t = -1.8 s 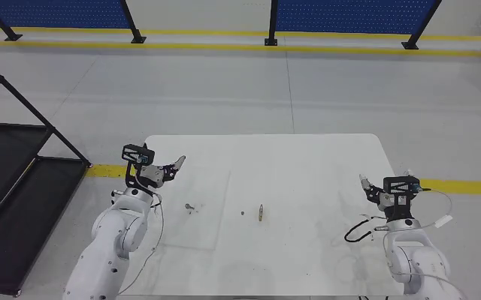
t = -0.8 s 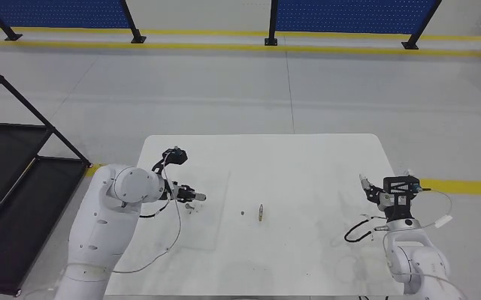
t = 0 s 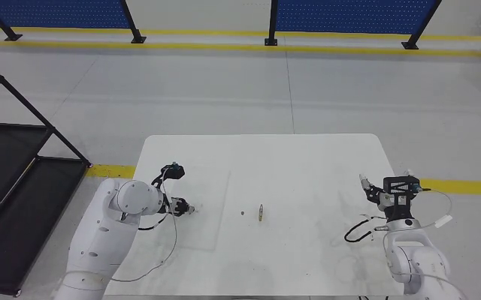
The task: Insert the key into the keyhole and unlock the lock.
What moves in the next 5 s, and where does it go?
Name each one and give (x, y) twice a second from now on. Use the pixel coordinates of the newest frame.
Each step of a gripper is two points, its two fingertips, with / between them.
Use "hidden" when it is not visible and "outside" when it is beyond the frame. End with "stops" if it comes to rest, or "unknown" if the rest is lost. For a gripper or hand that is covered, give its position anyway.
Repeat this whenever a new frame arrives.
small silver key: (189, 207) (189, 207) (189, 207) (194, 204) (205, 200) (200, 195) (192, 192) stops
robot's left gripper: (183, 207)/(197, 210) (184, 208)/(194, 209) (187, 207)/(192, 207) (191, 204)/(191, 204) (206, 199)/(206, 199) (191, 200)/(191, 200) (189, 192)/(188, 192) stops
robot's right gripper: (357, 175)/(409, 173) (357, 175)/(409, 173) (357, 175)/(409, 173) (357, 175)/(409, 173) (357, 175)/(409, 173) (357, 175)/(409, 173) (357, 175)/(409, 173) (350, 176)/(400, 170) (291, 200)/(328, 178) (266, 217)/(303, 199) (265, 217)/(302, 198)

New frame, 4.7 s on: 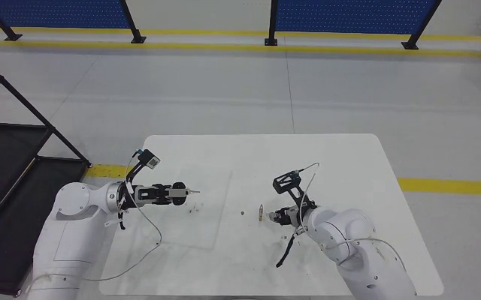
small silver key: (192, 192) (192, 192) (192, 192) (192, 192) (192, 192) (192, 192) (192, 192) (192, 192) (192, 192) (196, 193) (212, 200)
brass padlock: (261, 213) (261, 213) hidden hidden (261, 213) (261, 213) (261, 211) (262, 204) (266, 200) (269, 198) (272, 203)
robot's left gripper: (189, 192)/(188, 192) (189, 192)/(188, 192) (189, 192)/(188, 192) (189, 192)/(188, 192) (189, 192)/(188, 192) (189, 192)/(188, 192) (189, 192)/(188, 192) (189, 192)/(188, 192) (189, 192)/(188, 192) (189, 192)/(188, 192) (209, 199)/(209, 199)
robot's right gripper: (265, 217)/(302, 199) (254, 222)/(290, 199) (241, 222)/(279, 207) (240, 218)/(278, 205) (241, 218)/(273, 209) (251, 214)/(265, 211) (258, 213)/(261, 212) (254, 200)/(255, 200) (262, 194)/(262, 195) (262, 194)/(262, 194) (266, 202)/(266, 202)

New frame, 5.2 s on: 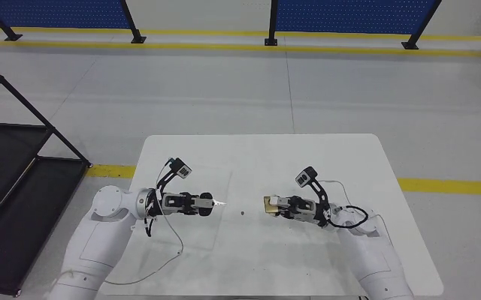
small silver key: (218, 202) (229, 202) (240, 201) (245, 199) (247, 195) (248, 194) (250, 194) (251, 194) (252, 194) stops
robot's left gripper: (215, 203)/(215, 203) (228, 205)/(228, 205) (236, 201)/(236, 201) (242, 199)/(242, 199) (243, 194)/(243, 194) (244, 194)/(244, 194) (246, 194)/(246, 194) (248, 195)/(248, 195) (249, 195)/(249, 195) stops
robot's right gripper: (268, 202)/(268, 202) (265, 197)/(265, 197) (263, 199)/(263, 199) (262, 197)/(262, 197) (263, 193)/(263, 193) (265, 192)/(264, 192) (264, 192)/(264, 193) (264, 193)/(264, 193) stops

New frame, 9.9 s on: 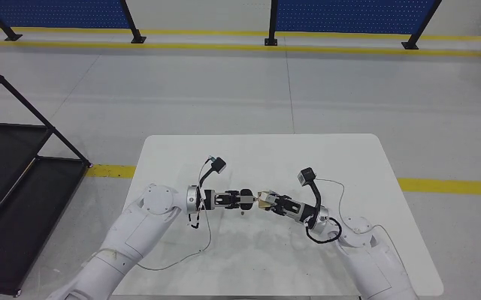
robot's left gripper: (255, 199)/(255, 199) (255, 198)/(255, 198) (255, 198)/(255, 198) (255, 198)/(255, 198) (256, 196)/(256, 197) (256, 198)/(256, 198) (256, 198)/(256, 199) (256, 200)/(256, 200) (256, 199)/(256, 200) (257, 201)/(257, 202) (223, 166)/(235, 193)

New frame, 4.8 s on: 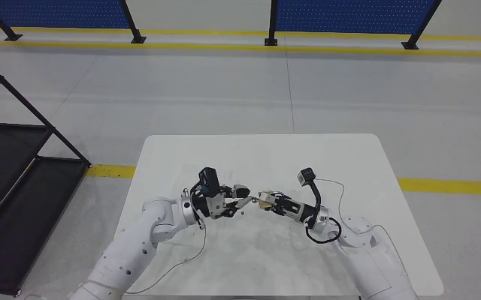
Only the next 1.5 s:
robot's left gripper: (249, 188)/(253, 198) (202, 157)/(218, 189) stops
robot's right gripper: (259, 196)/(259, 196) (264, 195)/(264, 196) (267, 204)/(268, 204) (264, 196)/(280, 198)

